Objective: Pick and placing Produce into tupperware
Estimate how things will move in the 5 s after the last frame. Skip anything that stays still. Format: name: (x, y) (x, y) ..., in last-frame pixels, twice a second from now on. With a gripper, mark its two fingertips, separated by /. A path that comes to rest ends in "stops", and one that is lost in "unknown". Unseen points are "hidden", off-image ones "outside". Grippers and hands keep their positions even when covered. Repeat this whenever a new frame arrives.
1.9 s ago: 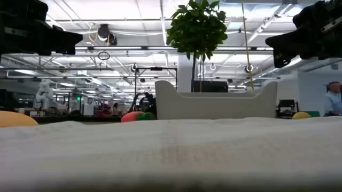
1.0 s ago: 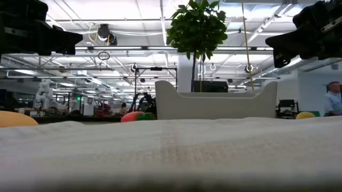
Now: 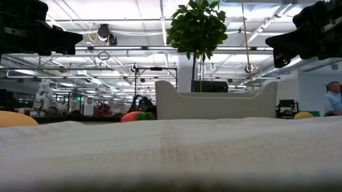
robot's left gripper: (81, 37)/(80, 37) (81, 37)/(80, 37) (81, 37)/(80, 37) (82, 36)/(80, 36) (82, 24)/(80, 23) (88, 27)/(87, 26) (88, 29)/(88, 29) (98, 22)/(98, 21) (119, 10)/(119, 10) (133, 15)/(133, 15) (145, 12)/(145, 12)
robot's right gripper: (267, 43)/(267, 43) (267, 43)/(267, 43) (267, 43)/(267, 43) (267, 43)/(267, 43) (267, 43)/(267, 43) (267, 38)/(267, 38) (268, 29)/(268, 29) (268, 27)/(268, 27) (268, 23)/(268, 23) stops

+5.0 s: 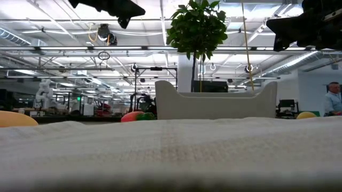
robot's left gripper: (145, 12)/(145, 12) (147, 23)/(147, 23) (138, 40)/(138, 40) (140, 45)/(140, 45) (147, 44)/(147, 44) (148, 51)/(145, 51) (152, 49)/(142, 47) (154, 50)/(139, 46) (155, 49)/(140, 46) (156, 65)/(139, 59) (153, 82)/(132, 69)

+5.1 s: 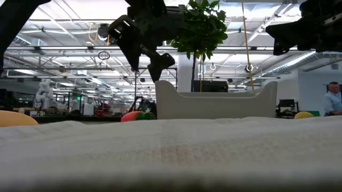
toy carrot with green top: (138, 118) (138, 118) (138, 118) (138, 118) (138, 118) (138, 118) (138, 118) (138, 118) (138, 118) (140, 111) (144, 102)
robot's left gripper: (156, 83)/(136, 71) (157, 88)/(141, 80) (152, 91)/(135, 85) (147, 106)/(127, 103) (148, 115)/(128, 115) (148, 121)/(128, 122) (150, 120)/(130, 121) (149, 124)/(129, 125) (145, 128)/(128, 130) (141, 127)/(131, 128) (146, 109)/(136, 108)

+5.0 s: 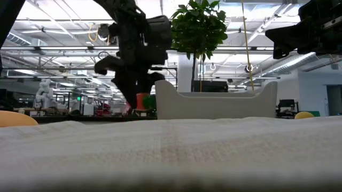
toy carrot with green top: (144, 102) (148, 82) (152, 63) (157, 50) (173, 42) (192, 37) (206, 50) (216, 72) (219, 75) (211, 89) (208, 98)
robot's left gripper: (146, 109)/(136, 108) (149, 90)/(139, 89) (153, 69)/(144, 67) (158, 59)/(150, 56) (174, 49)/(167, 46) (194, 44)/(189, 41) (207, 63)/(200, 60) (218, 81)/(211, 80) (220, 91)/(213, 90) (211, 101)/(210, 101) (208, 106)/(207, 107)

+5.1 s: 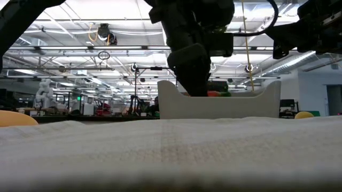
gray plastic bin: (219, 105) (219, 105) (217, 104) (215, 104) stops
robot's left gripper: (208, 110)/(207, 111) (206, 114)/(205, 115) (206, 116)/(205, 118) (204, 121)/(203, 122) (203, 122)/(201, 125) (204, 113)/(201, 114) (199, 81)/(195, 81) (193, 82)/(193, 83) (190, 90)/(190, 91) (173, 94)/(173, 94) (172, 81)/(172, 81)
robot's right gripper: (266, 31)/(266, 31) (266, 31)/(266, 31) (266, 33)/(266, 33) (266, 32)/(266, 32) (266, 32)/(266, 32) (266, 32)/(266, 32) (266, 33)/(266, 33) (266, 36)/(266, 36) (274, 35)/(274, 35) (287, 42)/(287, 42) (283, 49)/(283, 49)

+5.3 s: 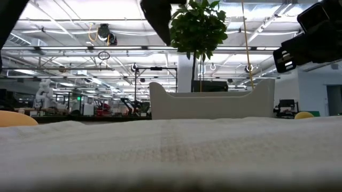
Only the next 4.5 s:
gray plastic bin: (212, 104) (212, 104) (212, 104) (212, 104) (215, 104) (220, 104) (218, 104) stops
robot's left gripper: (168, 43)/(168, 43) (144, 61)/(144, 61) (141, 88)/(141, 88) (151, 98)/(151, 98) (158, 98)/(158, 98) (158, 94)/(158, 94) (159, 95)/(159, 95) (158, 96)/(158, 96) (153, 97)/(153, 97) (142, 75)/(142, 75)
robot's right gripper: (282, 45)/(282, 45) (282, 47)/(282, 47) (282, 67)/(282, 67) (279, 84)/(279, 84) (270, 88)/(270, 88) (259, 91)/(259, 91) (253, 92)/(253, 92) (254, 92)/(254, 92) (257, 89)/(257, 89) (262, 82)/(262, 82)

